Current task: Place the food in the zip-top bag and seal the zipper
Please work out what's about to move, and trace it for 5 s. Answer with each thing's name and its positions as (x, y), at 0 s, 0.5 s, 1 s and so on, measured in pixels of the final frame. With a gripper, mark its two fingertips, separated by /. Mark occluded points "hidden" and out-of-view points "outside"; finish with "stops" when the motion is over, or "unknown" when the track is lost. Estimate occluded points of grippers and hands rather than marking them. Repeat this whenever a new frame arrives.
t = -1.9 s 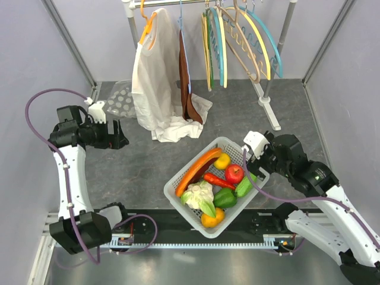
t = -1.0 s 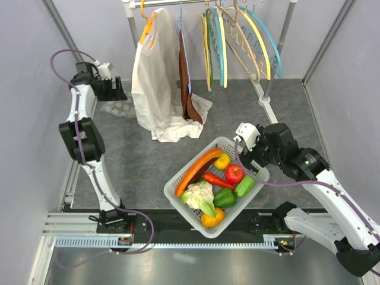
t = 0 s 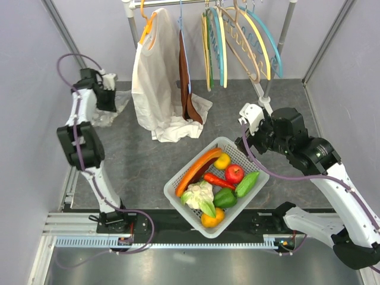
clear zip-top bag with white dots: (111, 108) (110, 130) (137, 134) (165, 159) (171, 166) (172, 166) (177, 164) (181, 163) (186, 162) (191, 160) (180, 167)
robot's left gripper: (117, 111)/(117, 111) (110, 132)/(110, 132) (135, 139)/(135, 139) (157, 164)/(157, 164) (160, 170)/(160, 170) (160, 169)/(160, 169) (160, 170)/(160, 170) (160, 169)/(160, 169) (157, 133)/(162, 144) (148, 109)/(157, 122) (172, 141)/(179, 150)
robot's right gripper: (239, 147)/(253, 128) (237, 147)/(252, 127) (231, 146)/(244, 127) (219, 145)/(227, 120) (199, 167)/(198, 145) (202, 165)/(203, 149) (199, 155)/(202, 141) (193, 147)/(193, 147) (207, 138)/(207, 138) (216, 138)/(216, 138) (205, 151)/(205, 151)

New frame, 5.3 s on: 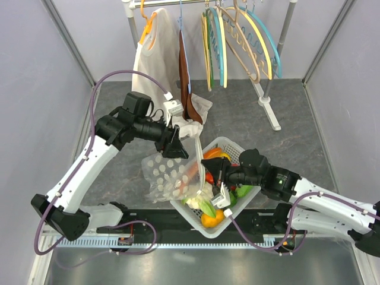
clear zip-top bag with white dots: (173, 172) (170, 177) (167, 180) (167, 179) (169, 176) (170, 175) (170, 176) (173, 177) (172, 182) (172, 187) (173, 191)
robot's left gripper: (182, 146)/(188, 156) (189, 149)/(196, 158) (191, 153)/(197, 157) (194, 157)/(194, 157) (185, 153)/(194, 165) (186, 158)/(188, 178) (192, 167)/(192, 168) (184, 168)/(184, 172) (198, 154)/(192, 177) (198, 169)/(190, 186) (190, 176)/(188, 180)
robot's right gripper: (201, 162)/(201, 162) (195, 165)/(195, 165) (192, 169)/(192, 169) (194, 168)/(194, 168) (197, 168)/(197, 168) (196, 167)/(196, 167) (194, 167)/(194, 167) (197, 166)/(197, 166) (195, 172)/(195, 172) (195, 174)/(195, 174) (196, 175)/(196, 175)

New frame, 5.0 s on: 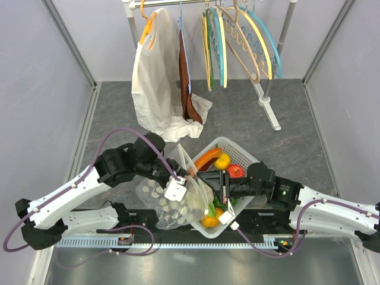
clear zip-top bag with white dots: (173, 191) (174, 189) (171, 186) (165, 190) (163, 192) (163, 192) (164, 192) (168, 188) (175, 181) (179, 178) (184, 175)
red apple: (234, 173) (234, 173) (234, 173) hidden hidden (234, 173) (234, 174) (231, 171) (221, 159) (205, 151) (200, 155)
robot's left gripper: (190, 175)/(187, 181) (186, 178)/(186, 178) (177, 172)/(177, 172) (177, 177)/(177, 177) (177, 179)/(177, 179) (177, 179)/(177, 179) (177, 179)/(177, 179) (181, 175)/(181, 175) (188, 163)/(188, 163) stops
robot's right gripper: (196, 175)/(196, 175) (197, 175)/(197, 175) (212, 177)/(211, 176) (214, 176)/(216, 153) (214, 196)/(213, 176) (229, 179)/(234, 159) (235, 184)/(239, 164) (234, 179)/(237, 166) (220, 157)/(226, 142) (208, 159)/(212, 144) (202, 163)/(204, 152)

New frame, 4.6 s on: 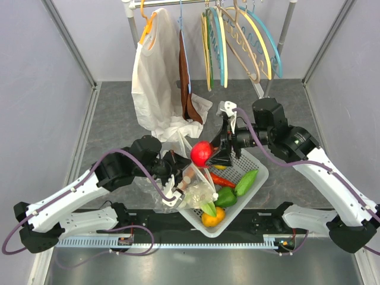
clear zip-top bag with white dots: (180, 177) (184, 175) (191, 170) (194, 167) stops
red apple: (202, 154) (199, 155) (197, 164) (193, 174) (190, 178) (190, 179) (190, 179) stops
green bell pepper: (224, 198) (224, 198) (224, 198) (224, 198) (224, 198) (224, 198) (224, 198) (225, 198) (224, 193) (228, 176) (226, 147)
white cauliflower with green leaves: (199, 197) (199, 197) (199, 197) (199, 197) (199, 197) (199, 197) (199, 197) (199, 197) (200, 195) (205, 195) (208, 196)
robot's left gripper: (191, 163)/(191, 163) (188, 162)/(188, 162) (196, 156)/(196, 156) (194, 154)/(194, 154) (191, 156)/(191, 156) (191, 157)/(191, 157) stops
robot's right gripper: (206, 161)/(209, 146) (202, 162)/(204, 151) (200, 165)/(205, 149) (208, 159)/(215, 140) (227, 156)/(238, 140) (240, 181)/(238, 160) (232, 196)/(226, 176) (229, 202)/(219, 182) (230, 200)/(224, 188) (235, 181)/(232, 166) (231, 150)/(236, 135)

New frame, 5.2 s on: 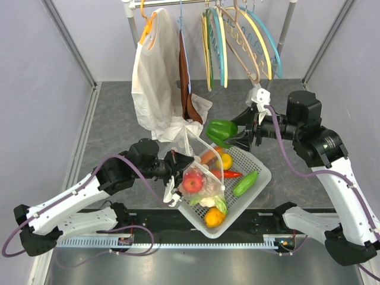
green bell pepper: (221, 132) (209, 145) (205, 152) (196, 166) (187, 167) (185, 166) (184, 166) stops
carrot with green leaves: (220, 174) (220, 174) (220, 174) (220, 174) (220, 174) (220, 174) (220, 174) (219, 173) (218, 170) (218, 161) (214, 141)
robot's left gripper: (194, 160)/(194, 160) (196, 156)/(196, 156) (195, 156)/(195, 156) (196, 154)/(196, 154) (189, 154)/(189, 154) (189, 152)/(189, 152) (190, 151)/(190, 151) (190, 152)/(190, 152) stops
robot's right gripper: (225, 139)/(229, 123) (214, 150)/(215, 136) (208, 157)/(211, 143) (205, 154)/(210, 133) (226, 149)/(237, 132) (235, 173)/(236, 160) (237, 181)/(236, 172) (236, 180)/(235, 170) (236, 172)/(236, 167) (238, 165)/(238, 160) (235, 150)/(237, 145)

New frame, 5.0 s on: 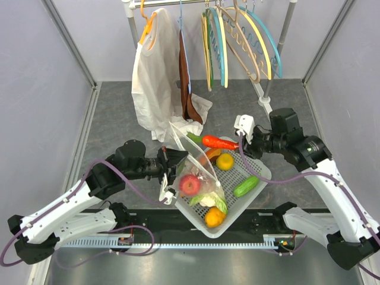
clear zip-top bag with white dots: (194, 167) (195, 167) (197, 164) (198, 161) (198, 160) (198, 158) (196, 158) stops
red apple: (189, 185) (191, 184) (192, 182) (195, 180) stops
carrot with green leaves: (214, 141) (216, 131) (218, 144) (210, 144) (200, 140) (192, 138) (195, 156) (197, 162) stops
robot's left gripper: (188, 154)/(188, 154) (190, 154)/(190, 154) (192, 150)/(192, 150) (194, 147)/(194, 147) (194, 148)/(194, 148) (195, 145)/(195, 145) (192, 145)/(192, 145) (190, 147)/(190, 147) stops
robot's right gripper: (235, 150)/(237, 145) (240, 139)/(242, 133) (244, 152)/(245, 146) (233, 148)/(233, 142) (220, 145)/(221, 139) (209, 145)/(210, 135) (217, 154)/(223, 130) (234, 167)/(239, 147) (231, 171)/(232, 152) (231, 174)/(230, 155) (231, 172)/(230, 157)

